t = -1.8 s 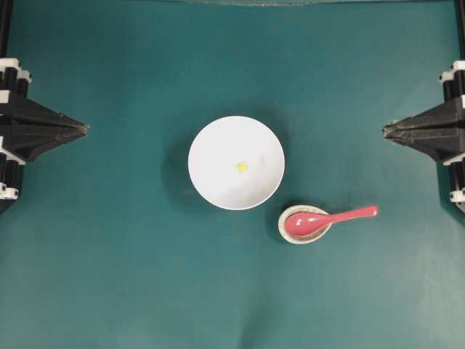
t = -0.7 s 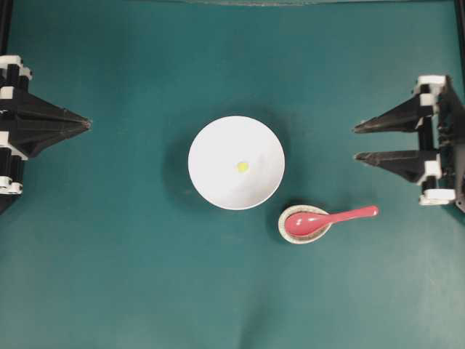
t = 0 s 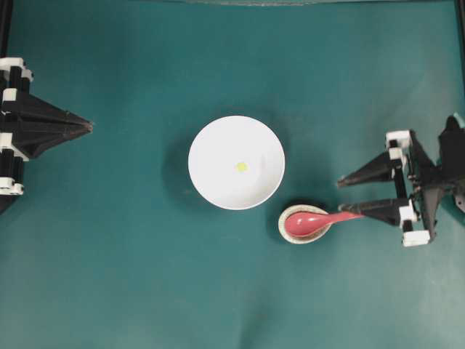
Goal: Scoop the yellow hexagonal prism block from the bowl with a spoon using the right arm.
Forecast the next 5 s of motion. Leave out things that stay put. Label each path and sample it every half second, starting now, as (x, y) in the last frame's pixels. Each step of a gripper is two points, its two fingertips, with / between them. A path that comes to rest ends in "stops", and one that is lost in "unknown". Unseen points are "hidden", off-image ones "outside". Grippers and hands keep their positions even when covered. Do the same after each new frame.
robot's right gripper: (347, 220)/(341, 177) (343, 244)/(337, 204) (346, 238)/(342, 199) (346, 237)/(343, 201) (344, 232)/(342, 208) (344, 226)/(342, 201) (341, 230)/(338, 204) (344, 231)/(342, 206) (345, 236)/(342, 198) (355, 230)/(350, 191) (347, 233)/(343, 194)

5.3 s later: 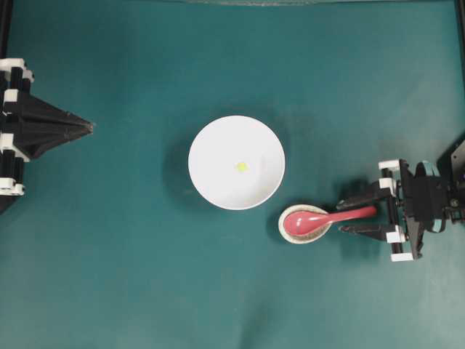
red spoon: (325, 220) (325, 219) (324, 219) (320, 215) (302, 186) (285, 164) (284, 165) (282, 165) (265, 161) (248, 157) (232, 153)
yellow hexagonal block: (242, 167) (242, 167) (242, 167) (242, 167) (242, 167) (242, 167) (242, 167) (242, 167) (227, 162) (213, 157) (207, 155)
robot's right gripper: (346, 237)/(342, 198) (344, 237)/(340, 199) (343, 230)/(341, 206) (341, 234)/(338, 208) (324, 194)/(325, 169) (302, 172)/(306, 149) (293, 170)/(297, 146) (290, 172)/(294, 149) (272, 170)/(276, 148) (252, 164)/(257, 141) (241, 159)/(246, 136)

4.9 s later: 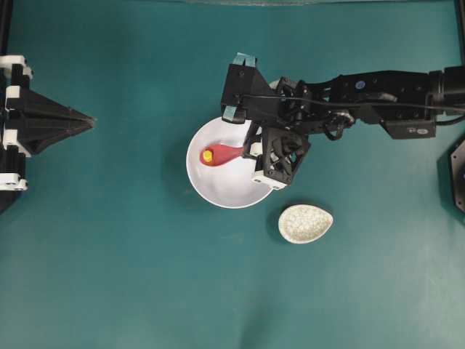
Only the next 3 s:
red spoon: (232, 153) (231, 152) (241, 150) (250, 148) (251, 147) (253, 145) (254, 144)
yellow hexagonal block: (207, 156) (205, 154) (218, 151) (230, 147) stops
robot's right gripper: (242, 159)/(247, 136) (241, 159)/(246, 136) (253, 157)/(258, 134) (269, 160)/(273, 136) (270, 160)/(273, 135) (272, 162)/(275, 136) (275, 157)/(278, 131)

